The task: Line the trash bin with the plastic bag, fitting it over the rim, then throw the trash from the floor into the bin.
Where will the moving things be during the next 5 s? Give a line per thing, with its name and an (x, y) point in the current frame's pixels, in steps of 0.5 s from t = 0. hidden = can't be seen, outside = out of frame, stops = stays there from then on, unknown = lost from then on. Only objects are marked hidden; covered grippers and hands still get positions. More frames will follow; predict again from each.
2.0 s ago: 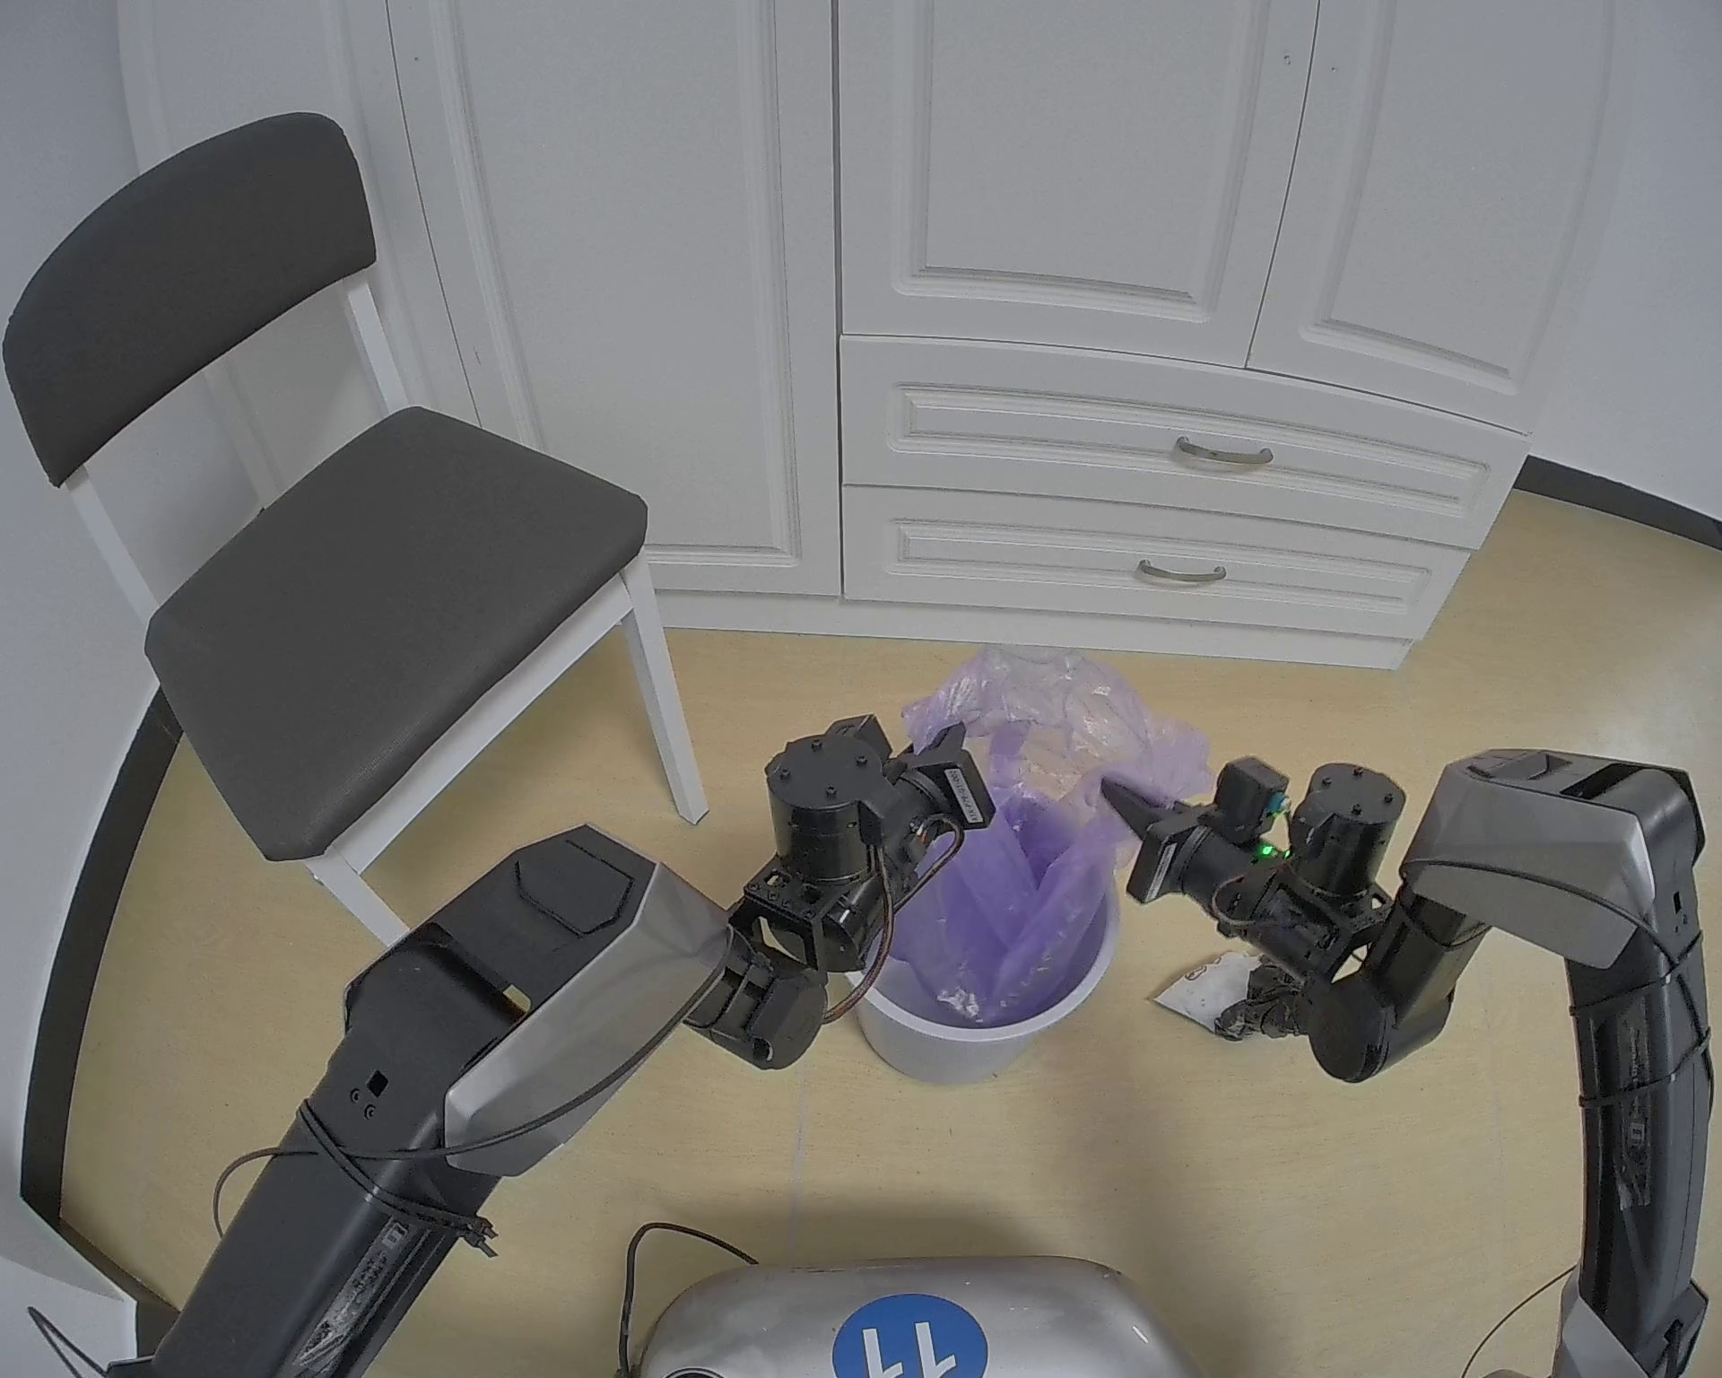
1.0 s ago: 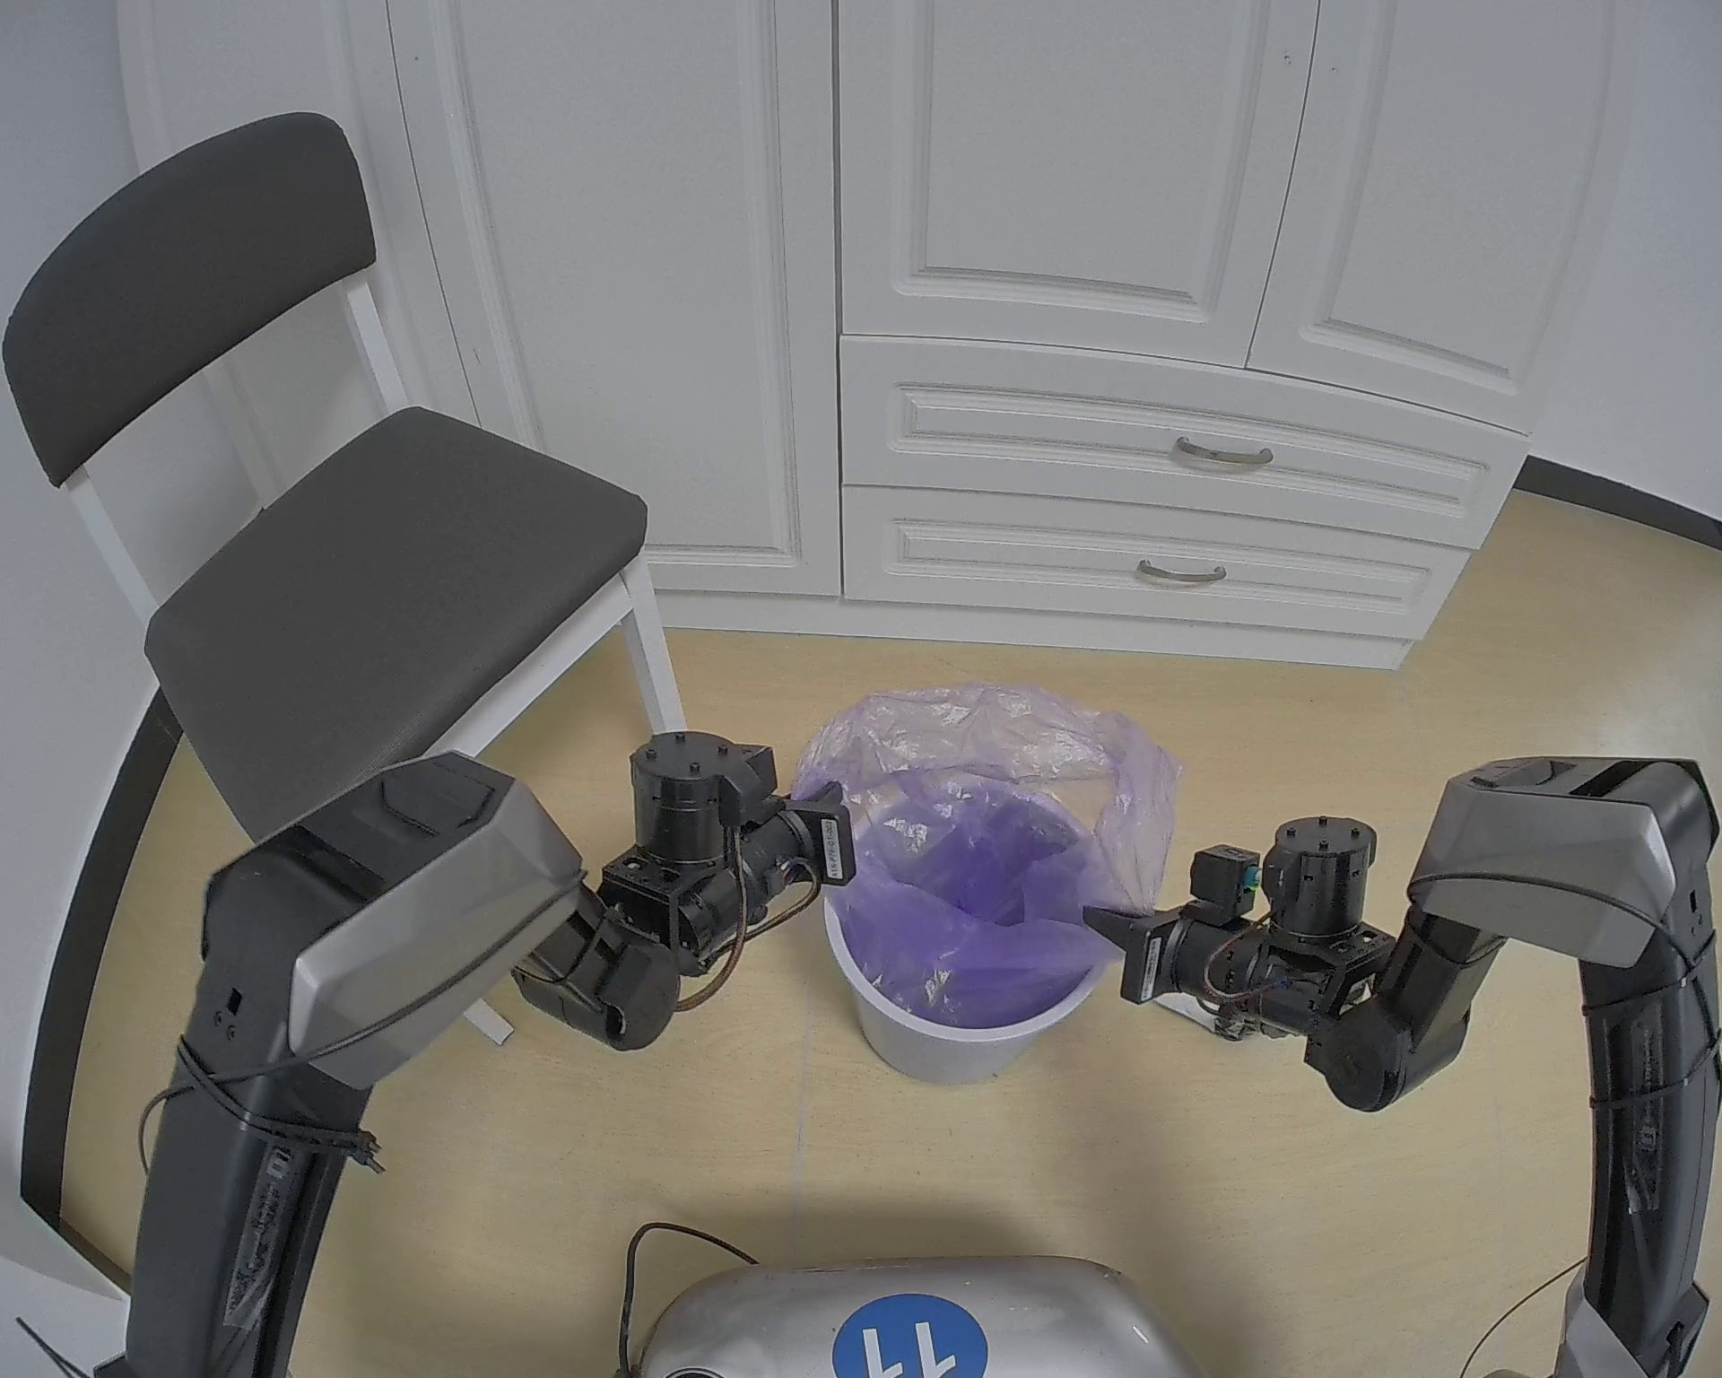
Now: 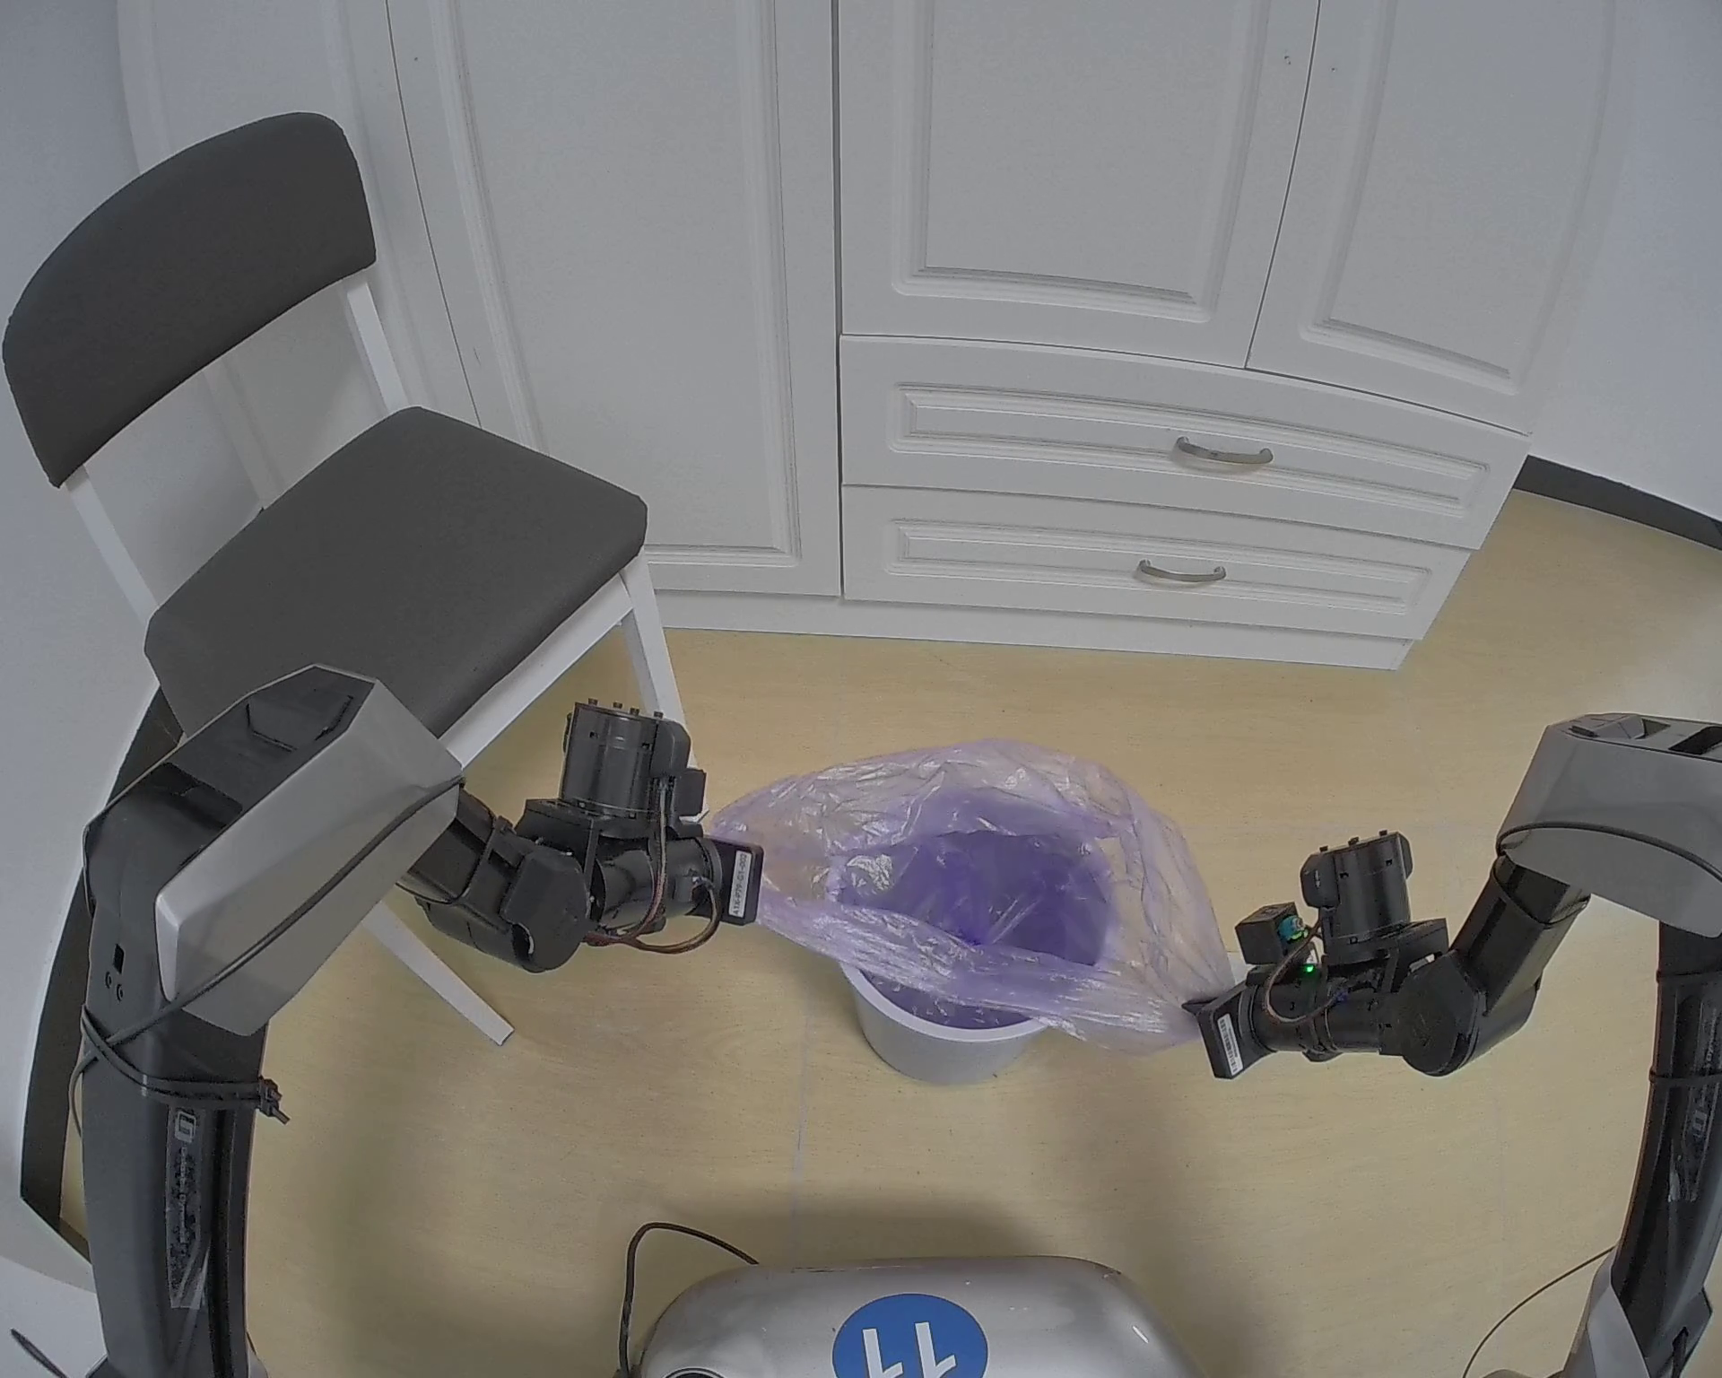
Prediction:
purple plastic bag: (982, 891) (980, 940) (973, 935) (965, 908) (967, 919) (971, 940) (971, 936) (973, 934) (978, 934) (984, 917) (985, 917)
robot's left gripper: (725, 861) (749, 940) (750, 942) (758, 891) (723, 939) (743, 950) (750, 921) (756, 941) (750, 939) (791, 910) (906, 866)
robot's right gripper: (1210, 1009) (1199, 1062) (1183, 1046) (1163, 995) (1207, 1052) (1177, 1055) (1164, 1028) (1188, 1011) (1184, 982) (1154, 941) (1145, 958)

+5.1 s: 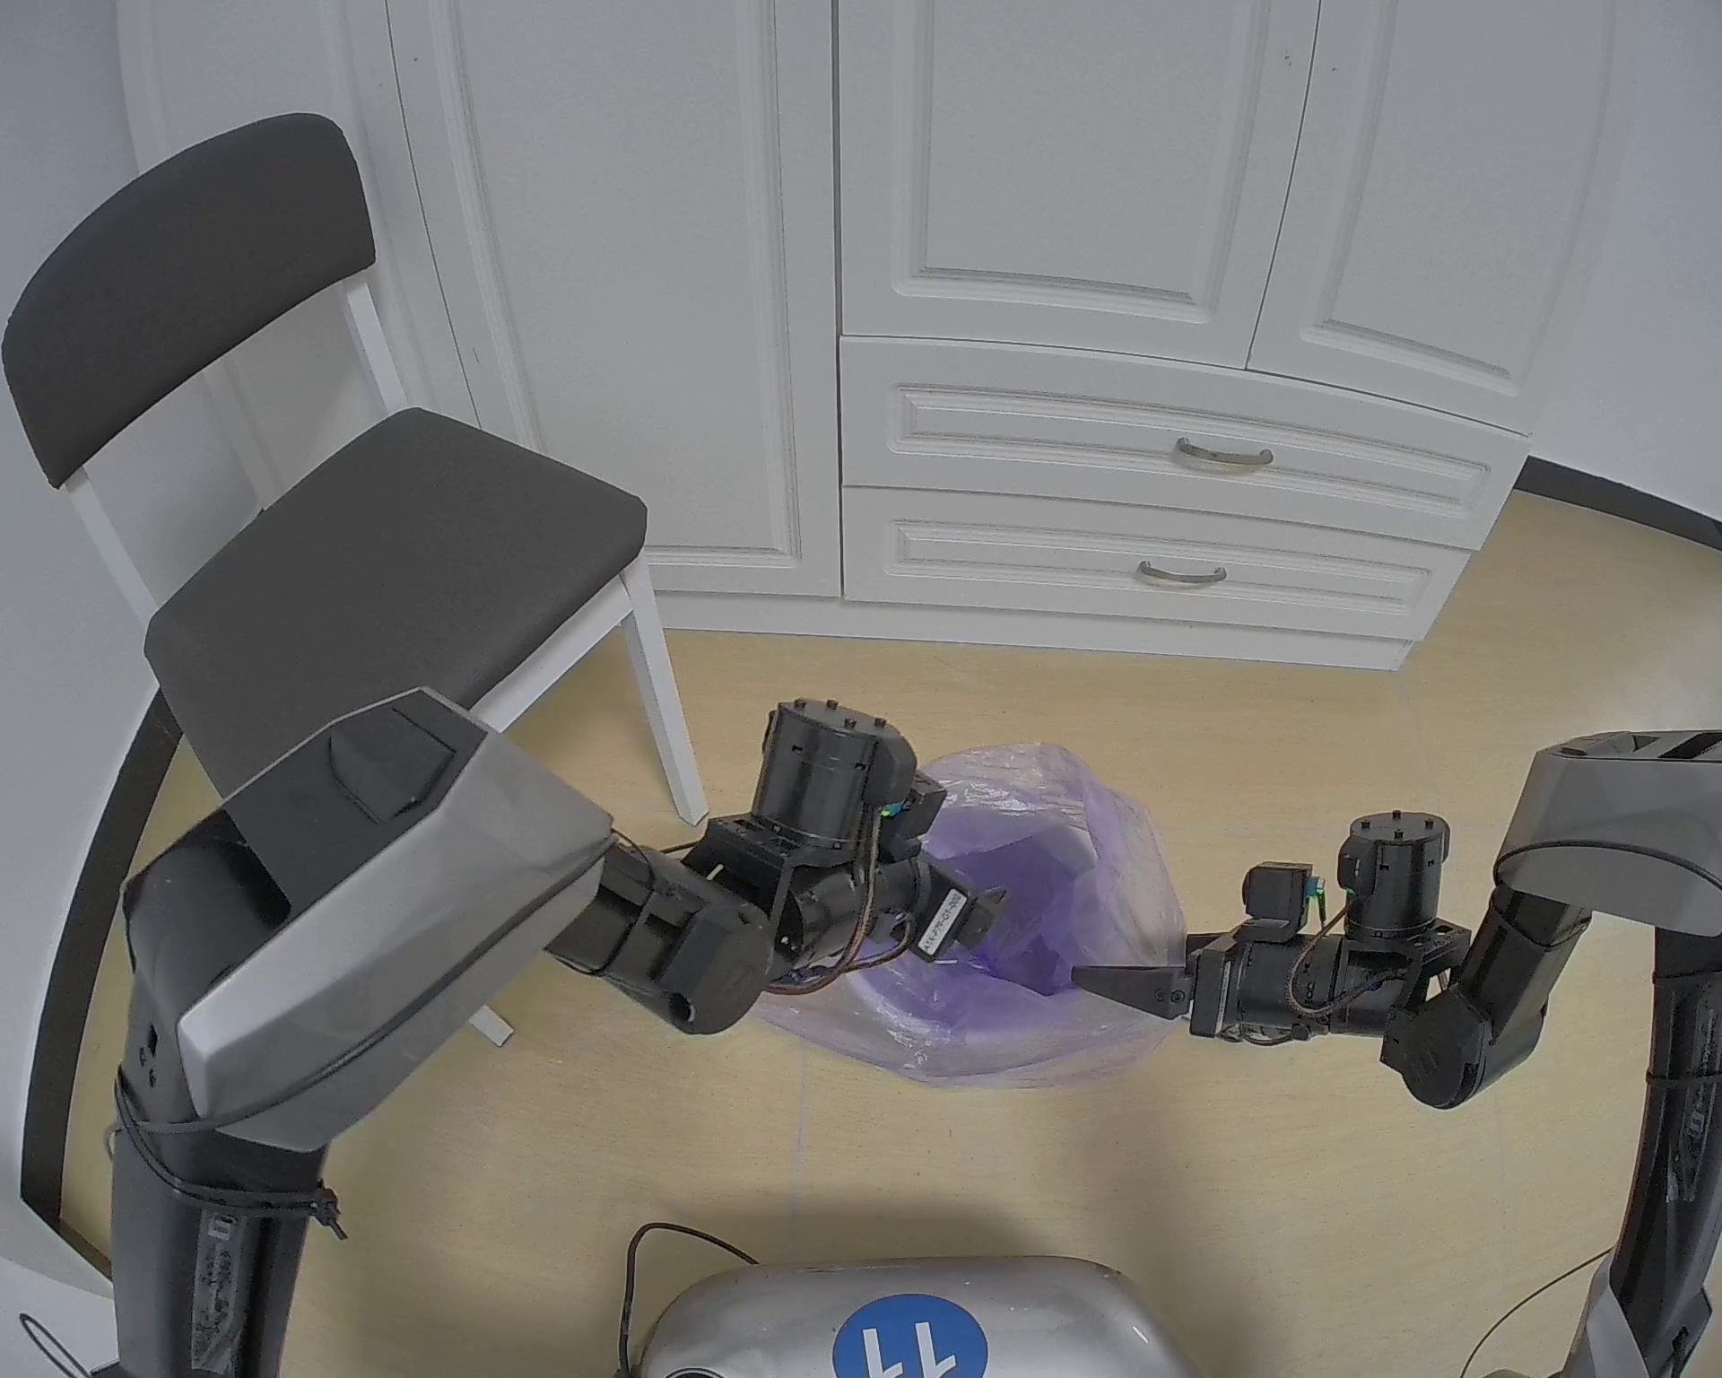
purple plastic bag: (985, 918) (958, 947) (946, 946) (945, 927) (951, 915) (964, 913) (974, 910) (969, 897) (968, 891) (965, 894) (962, 908)
robot's left gripper: (926, 853) (978, 837) (853, 762) (842, 723) (851, 808) (795, 817) (795, 849) (757, 780) (774, 784) (774, 779) (755, 819)
robot's right gripper: (1142, 965) (1121, 1013) (1171, 1031) (1235, 945) (1209, 880) (1168, 843) (1182, 857) (1177, 817) (1173, 787) (1171, 783) (1155, 797)

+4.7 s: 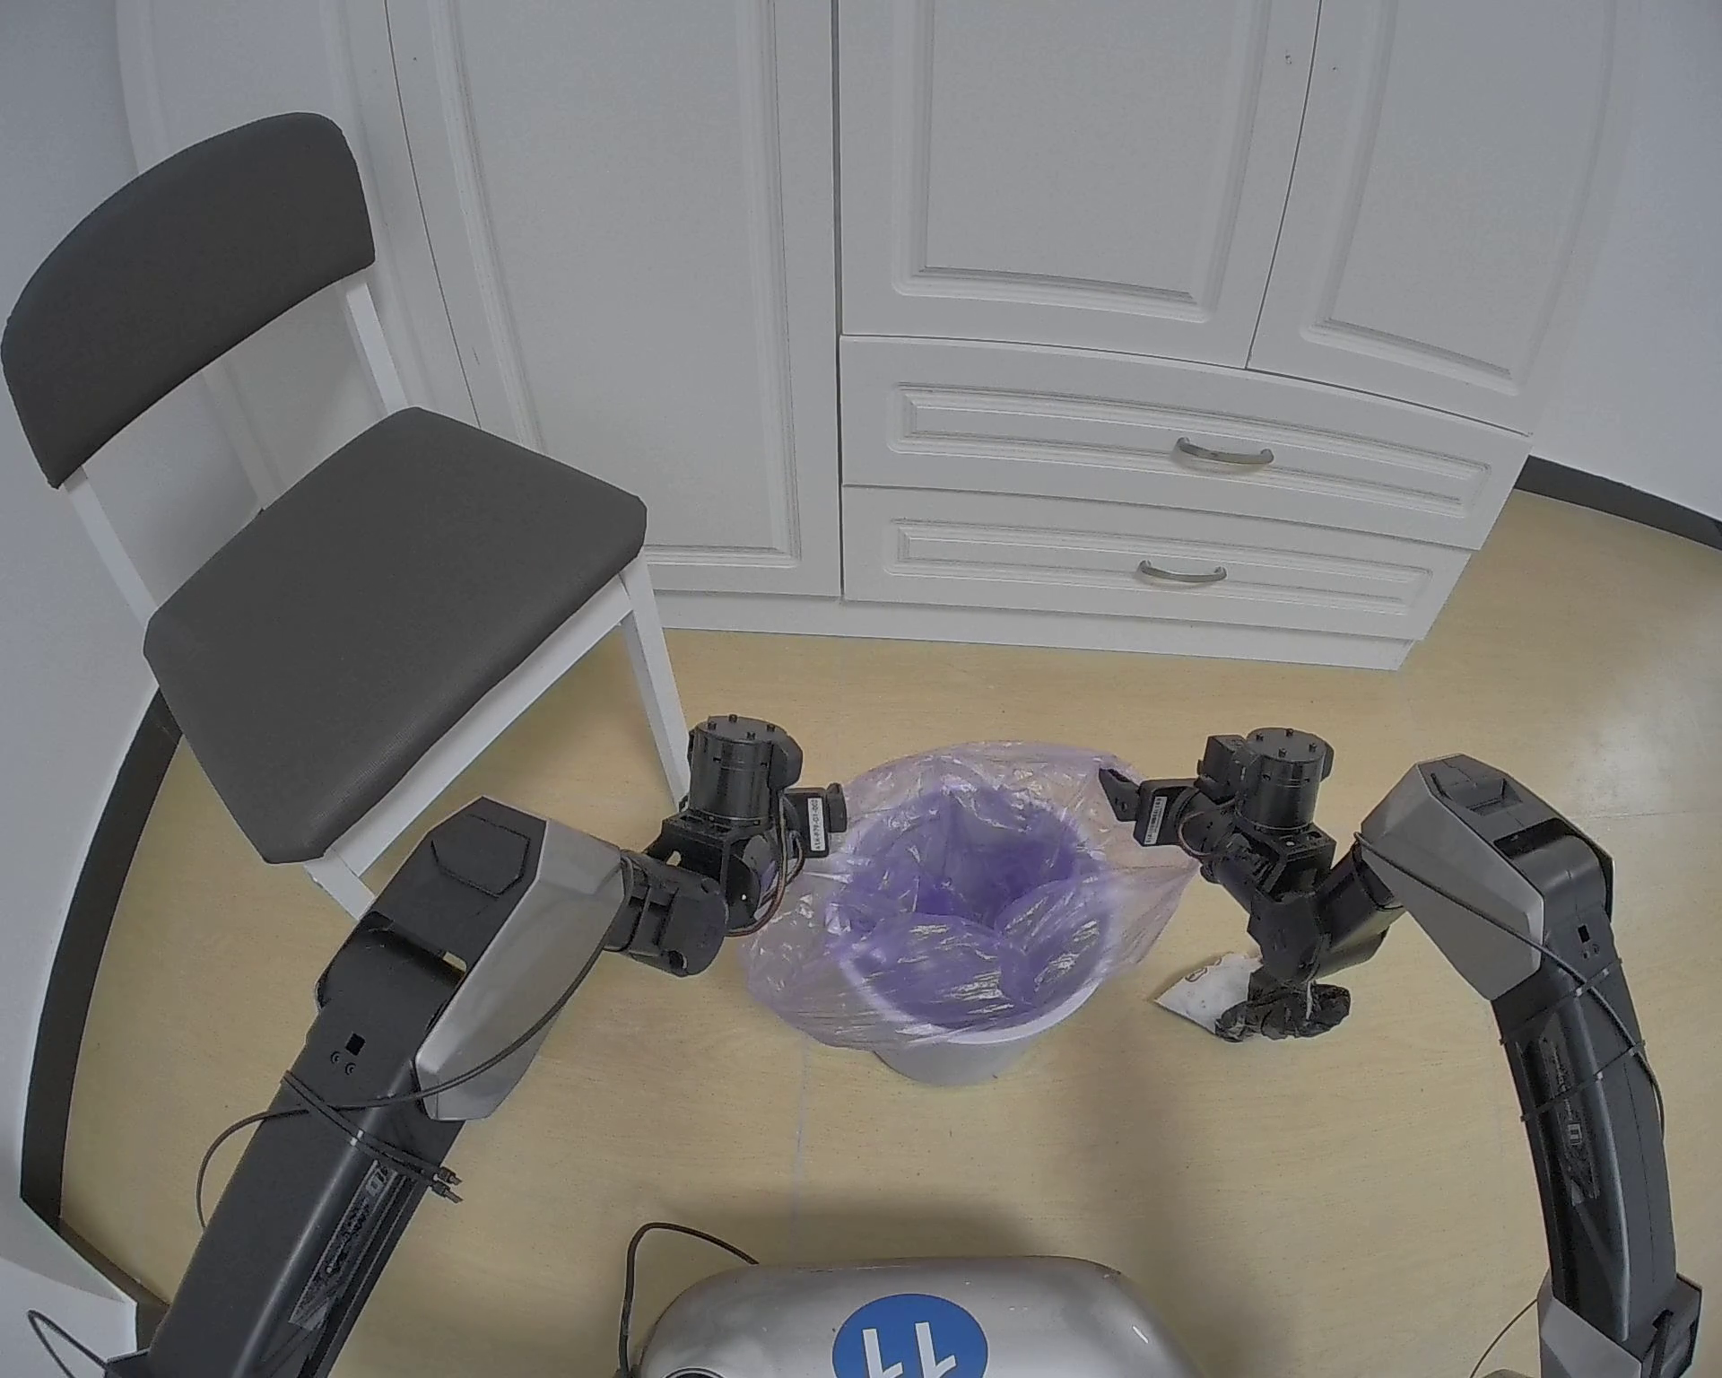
purple plastic bag: (963, 896) (961, 915) (958, 915) (958, 912) (978, 915) (997, 917) (1001, 898) (1001, 874) (1011, 869) stops
white trash bin: (969, 928) (969, 928) (969, 928) (969, 928) (996, 931) (1022, 933) (1027, 919) (1026, 901) stops
robot's left gripper: (769, 797) (752, 828) (746, 791) (738, 853) (752, 880) (741, 922) (758, 889) (775, 859) (764, 859) (773, 875) (776, 899)
robot's right gripper: (1168, 779) (1152, 827) (1154, 811) (1171, 840) (1168, 934) (1151, 996) (1134, 961) (1132, 889) (1204, 871) (1224, 925) (1194, 923)

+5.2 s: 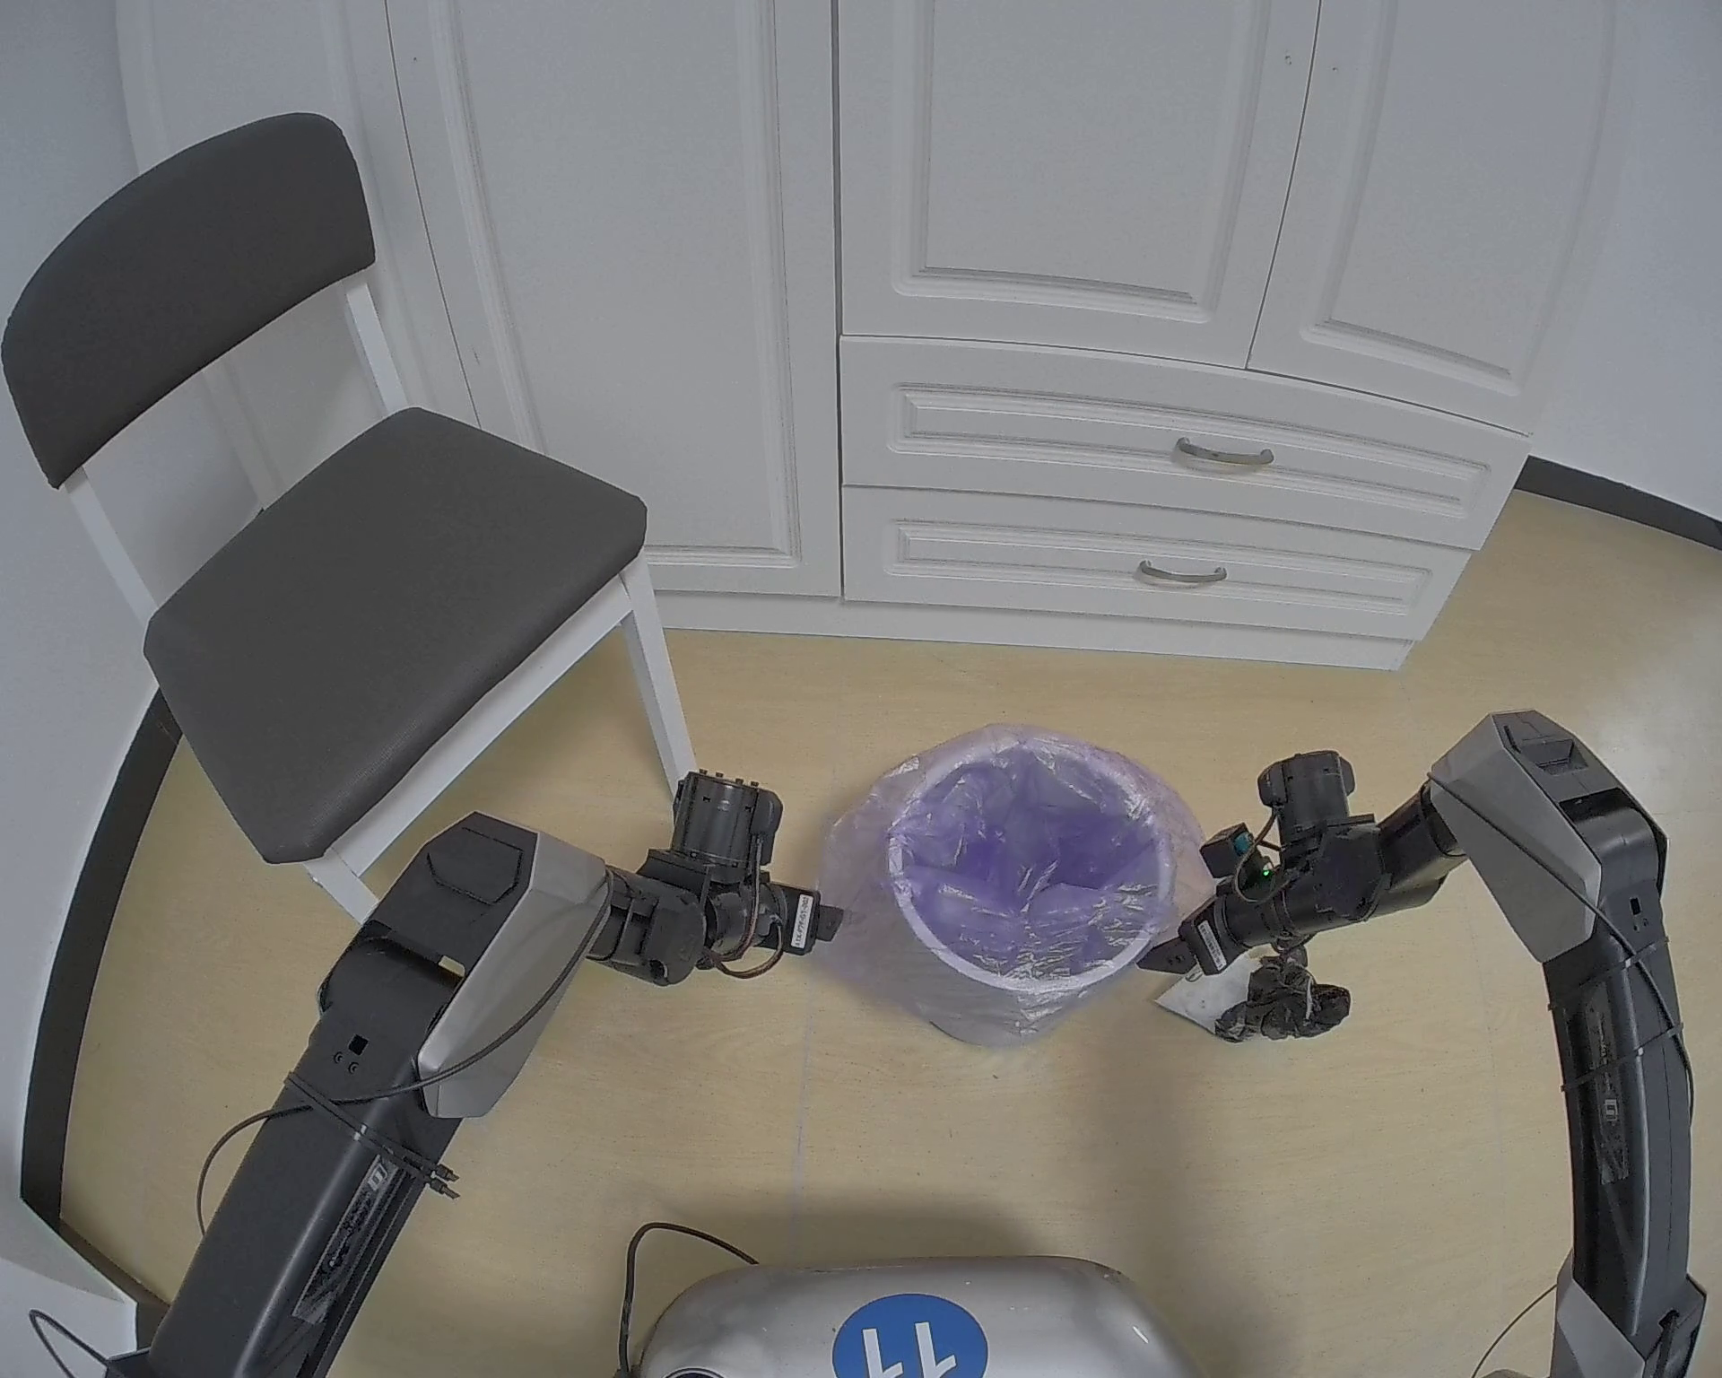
robot's left gripper: (775, 901) (780, 900) (790, 895) (785, 896) (773, 933) (763, 927) (714, 957) (656, 923) (618, 905) (599, 916) (598, 916)
robot's right gripper: (1195, 926) (1270, 934) (1266, 846) (1219, 871) (1187, 949) (1226, 940) (1341, 873) (1218, 832) (1104, 854) (1069, 879) (1067, 905)

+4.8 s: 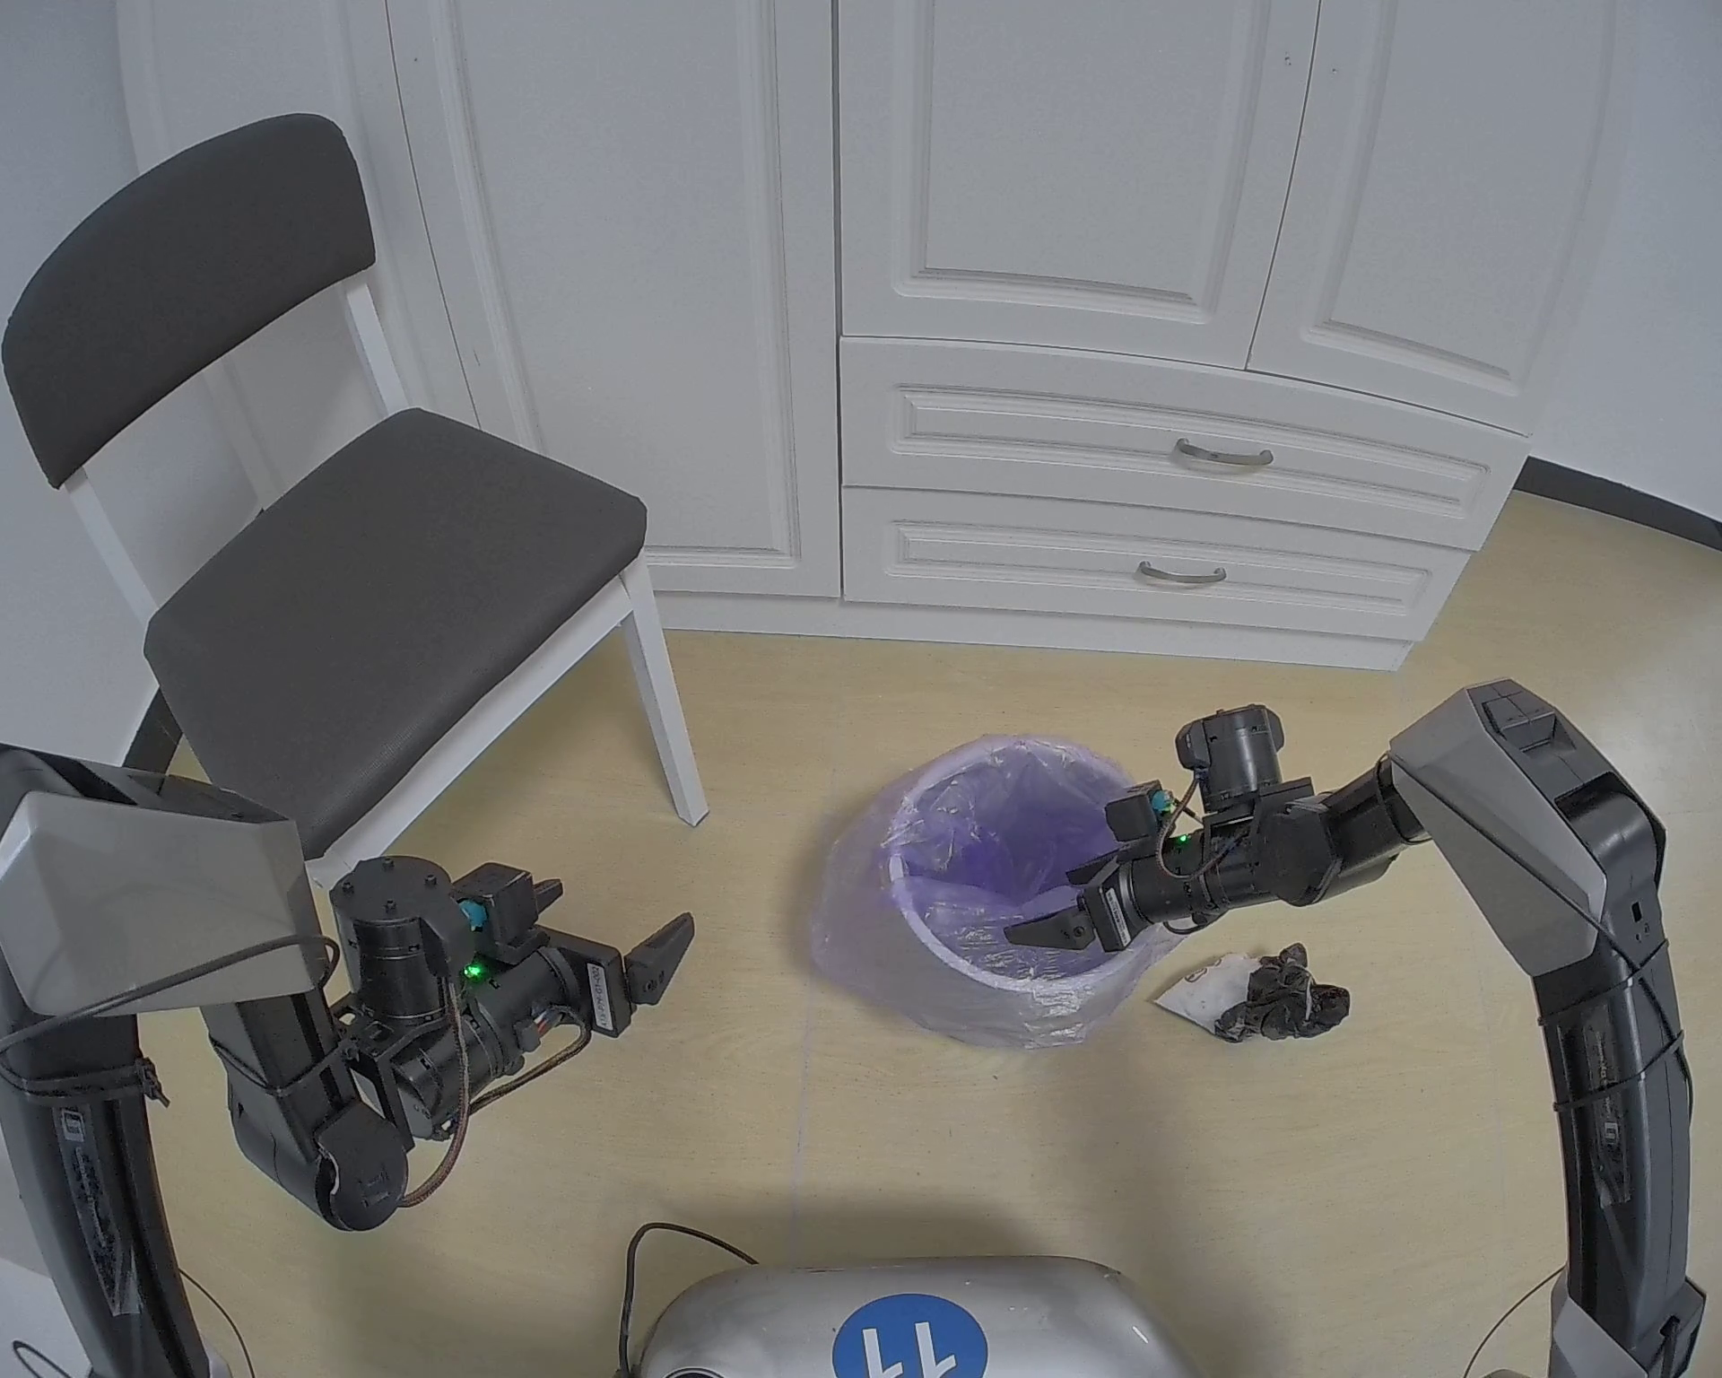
purple plastic bag: (1004, 891) (998, 893) (994, 907) (986, 906) (978, 900) (969, 888) (970, 884) (974, 882) (987, 894) stops
robot's left gripper: (598, 918) (598, 916) (599, 927) (606, 932) (608, 932) (607, 930) (599, 925) (605, 931) (619, 943) (629, 965) (646, 956)
robot's right gripper: (1066, 901) (1066, 917) (1067, 975) (1054, 1009) (1059, 1006) (1041, 977) (1034, 984) (1035, 1013) (1061, 1039) (1094, 1032) (1178, 979)

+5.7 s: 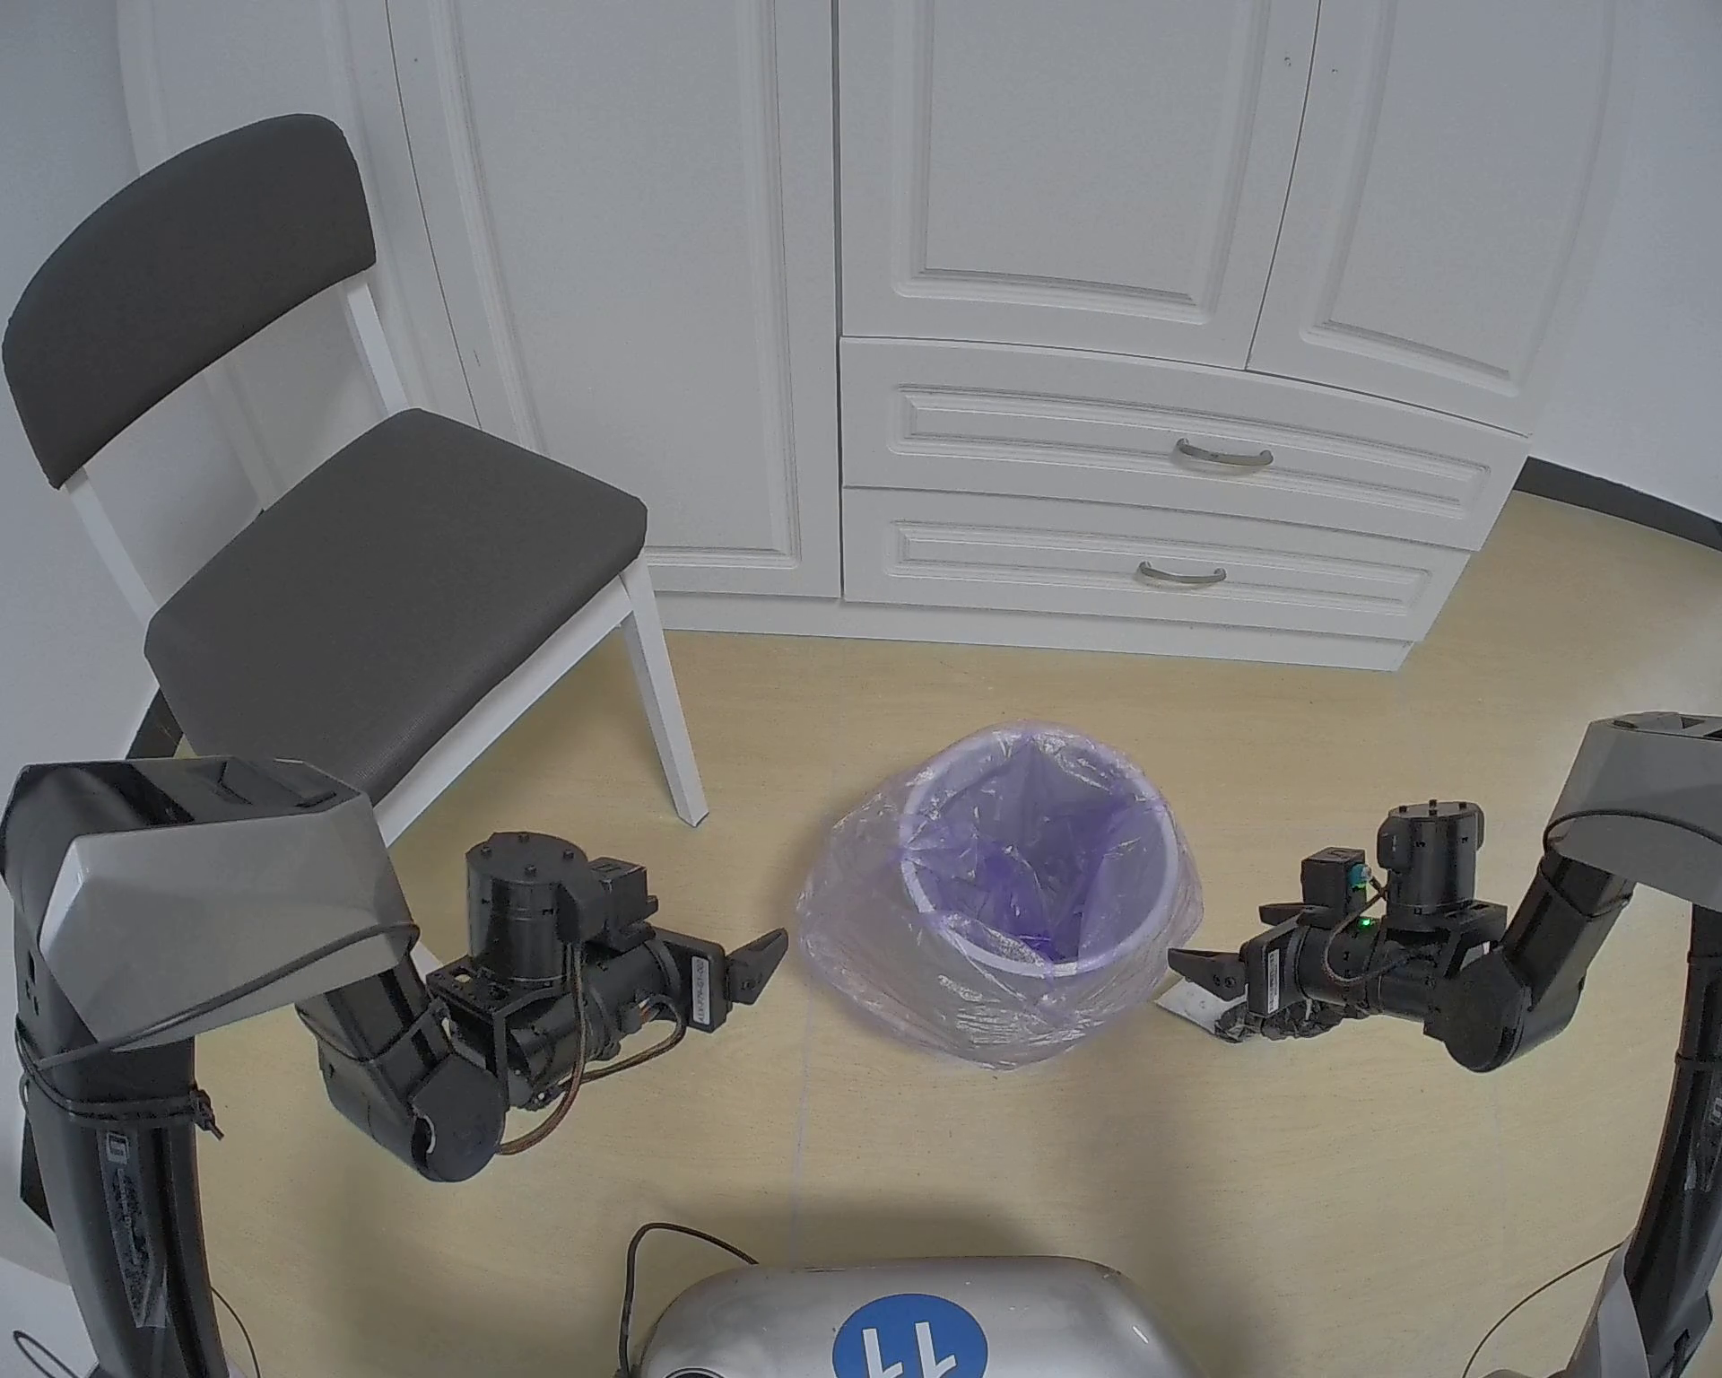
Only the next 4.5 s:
purple plastic bag: (998, 896) (998, 896) (998, 896) (1001, 896) (1004, 896) (1003, 898) (998, 902) (991, 907) (974, 920) (961, 931)
white trash bin: (1033, 877) (1033, 877) (1033, 877) (1031, 877) (1029, 877) (1029, 877) (1030, 877) (1020, 885) (995, 903) (974, 918)
robot's left gripper: (696, 929) (755, 864) (784, 873) (811, 895) (830, 897) (794, 892) (759, 914) (747, 903) (733, 901) (719, 907)
robot's right gripper: (1244, 940) (1268, 909) (1259, 905) (1237, 903) (1205, 909) (1192, 940) (1243, 888) (1202, 773) (1182, 880) (1178, 927)

